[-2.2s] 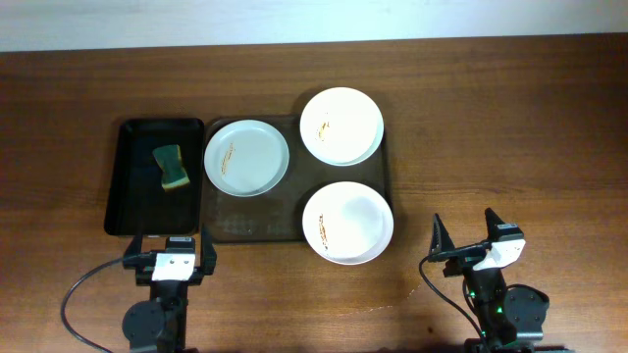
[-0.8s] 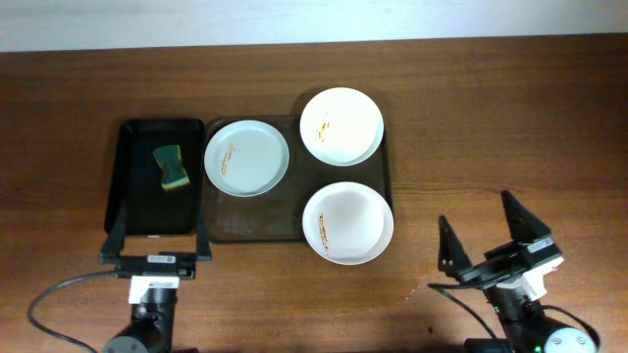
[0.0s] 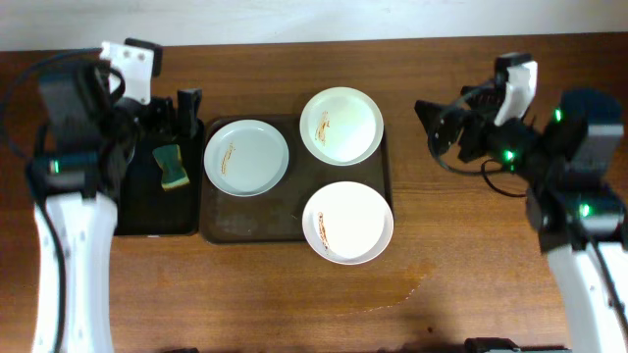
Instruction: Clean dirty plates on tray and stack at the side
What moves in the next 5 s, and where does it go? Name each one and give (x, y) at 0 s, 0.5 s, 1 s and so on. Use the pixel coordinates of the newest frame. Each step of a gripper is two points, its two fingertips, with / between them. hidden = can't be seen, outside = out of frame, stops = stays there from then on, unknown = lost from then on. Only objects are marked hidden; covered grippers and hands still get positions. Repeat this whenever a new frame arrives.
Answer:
green and yellow sponge: (171, 167) (171, 167) (171, 167) (171, 167) (171, 167) (171, 167) (171, 167) (171, 167) (172, 167) (155, 142) (187, 146)
pale blue plate: (246, 158) (246, 158) (246, 158) (246, 158) (247, 159) (248, 165) (249, 171) (255, 169) stops
robot's left gripper: (144, 83)/(199, 94) (171, 110)/(216, 113) (134, 112)/(187, 105) (108, 121)/(158, 106) (114, 122)/(162, 108) (116, 126)/(164, 112) (120, 133)/(167, 119) (161, 164)/(184, 155) (173, 169)/(175, 169) (155, 135)/(155, 135) (214, 138)/(214, 138)
robot's right gripper: (420, 103)/(461, 91) (424, 95)/(468, 94) (359, 101)/(400, 107) (275, 147)/(308, 148) (278, 150)/(295, 152) (276, 159)/(285, 160) (292, 170)/(292, 170) stops

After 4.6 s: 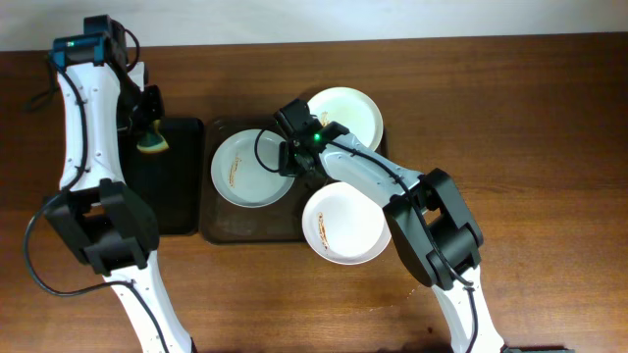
green and yellow sponge: (151, 135) (196, 149) (240, 163) (255, 167) (250, 165) (245, 163) (248, 173) (257, 141) (229, 100) (219, 118) (216, 122)
pale blue plate: (253, 168) (255, 168) (256, 169) (256, 169) (255, 167) (254, 165) (254, 176) (257, 170) (254, 173) (285, 157) (282, 138)
robot's left gripper: (155, 131)/(155, 131) (225, 149)/(225, 149) (249, 172)/(249, 172) (235, 159)/(235, 159) (262, 180)/(262, 180) (238, 165)/(238, 165) (255, 172)/(255, 172) (270, 148)/(270, 148) (230, 102)/(230, 102) (219, 121)/(219, 121) (215, 122)/(215, 122)
robot's right gripper: (292, 166)/(293, 166) (294, 166)/(294, 166) (296, 166)/(296, 166) (294, 166)/(295, 166) (293, 168)/(294, 168) (293, 167)/(294, 167) (294, 168)/(294, 168) (294, 167)/(295, 167) (293, 170)/(293, 170) (328, 147)/(328, 147) (317, 146)/(318, 146)

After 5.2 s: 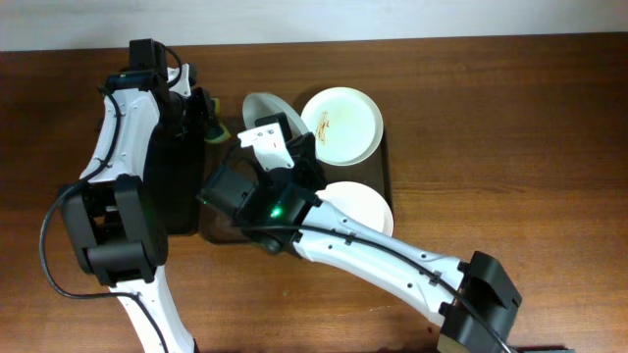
green and yellow sponge: (216, 122) (216, 122) (213, 122) (222, 124) (228, 125) (229, 125) (229, 125) (229, 125) (229, 125) (228, 135) (237, 137)
pale blue plate: (278, 129) (287, 119) (263, 147) (380, 118) (428, 141) (450, 156) stops
pinkish white plate: (347, 223) (347, 223) (347, 223) (347, 223) (347, 223) (347, 223) (347, 223) (337, 218) (285, 192) (273, 198) (279, 176)
robot's left gripper: (215, 122)/(215, 122) (215, 122)/(215, 122) (215, 123)/(215, 123) (218, 123)/(218, 123) (229, 124)/(229, 124) (229, 124)/(229, 124) (229, 124)/(229, 124) (229, 124)/(229, 124) (229, 124)/(229, 124) (229, 135)/(229, 135) (239, 137)/(239, 137)
robot's right gripper: (311, 135)/(312, 135) (317, 129)/(317, 129) (299, 146)/(300, 146) (420, 118)/(420, 118) (475, 150)/(475, 150) (469, 175)/(492, 191) (381, 182)/(407, 188) (383, 226)/(389, 227) (326, 198)/(327, 198) (309, 190)/(316, 193) (317, 187)/(317, 187)

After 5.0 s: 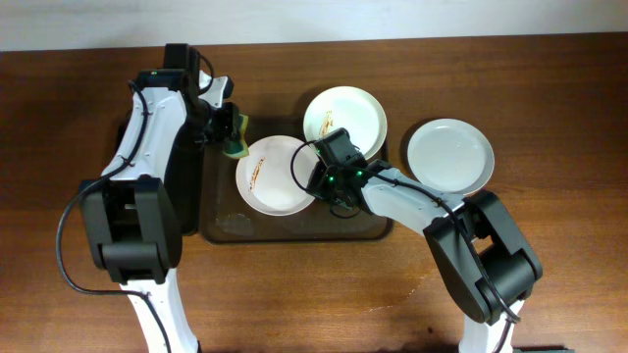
green and yellow sponge: (237, 137) (248, 165) (267, 177) (269, 165) (255, 170) (262, 177) (268, 184) (256, 163) (240, 135) (213, 105) (205, 98)
pinkish white plate: (279, 176) (277, 181) (279, 177) (279, 173) (271, 179) (271, 181) (271, 182) (271, 181) (272, 180) (256, 191) (270, 209)
robot's left gripper: (239, 137)/(239, 137) (257, 166)/(257, 166) (277, 200)/(277, 200) (268, 149)/(268, 149) (257, 178)/(257, 178) (287, 159)/(287, 159) (260, 182)/(260, 182) (293, 156)/(293, 156) (241, 163)/(241, 163) (211, 89)/(211, 89) (204, 90)/(204, 90)
robot's right gripper: (317, 187)/(317, 187) (316, 187)/(317, 187) (316, 188)/(317, 188) (318, 184)/(319, 184) (314, 186)/(314, 186) (314, 186)/(314, 186) (313, 187)/(313, 187) (314, 186)/(314, 186) (314, 186)/(314, 186) (304, 196)/(305, 196) (283, 194)/(283, 194)

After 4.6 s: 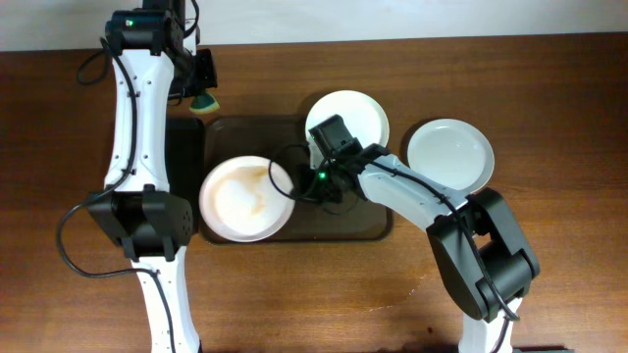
pinkish white plate: (246, 198) (276, 212) (295, 208) (299, 177) (307, 163) (325, 207) (326, 209) (320, 213) (308, 198) (317, 145) (357, 114)
robot's right gripper: (290, 196)/(291, 196) (292, 198)/(292, 198) (358, 187)/(358, 187) (344, 155)/(345, 155) (312, 149)/(312, 149) (313, 149)/(313, 149) (366, 186)/(395, 190) (353, 226)/(359, 228) (341, 195)/(341, 195) (360, 151)/(360, 150) (381, 132)/(381, 132)

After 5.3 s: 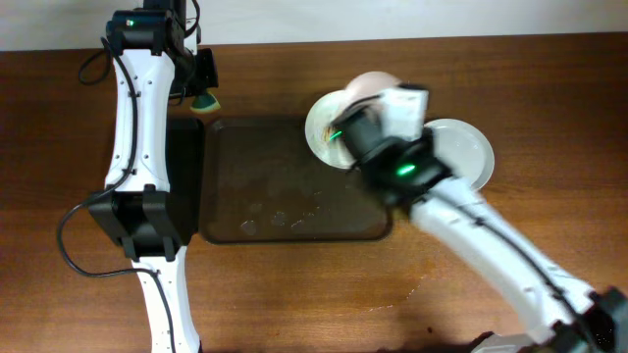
green and yellow sponge: (205, 98) (205, 98) (205, 98) (205, 98) (205, 98) (221, 113) (241, 131) (259, 145) (275, 156) (291, 168) (299, 143)
pinkish white plate: (381, 111) (446, 146) stops
cream plate: (346, 129) (346, 129) (346, 129) (346, 132) (308, 157) (295, 161) (290, 160) stops
robot's left gripper: (204, 89)/(204, 89) (204, 89)/(204, 89) (204, 89)/(204, 89) (204, 90)/(204, 90) (204, 90)/(204, 90) (223, 98)/(223, 98) (236, 108)/(236, 108) (276, 156)/(276, 156) (278, 151)/(278, 151) (296, 166)/(296, 166) (301, 133)/(301, 133)
robot's right gripper: (419, 127)/(419, 127) (489, 162)/(489, 162) (415, 120)/(435, 130) (354, 161)/(370, 168) (311, 196)/(329, 199) (319, 148)/(336, 149) (327, 166)/(327, 166) stops

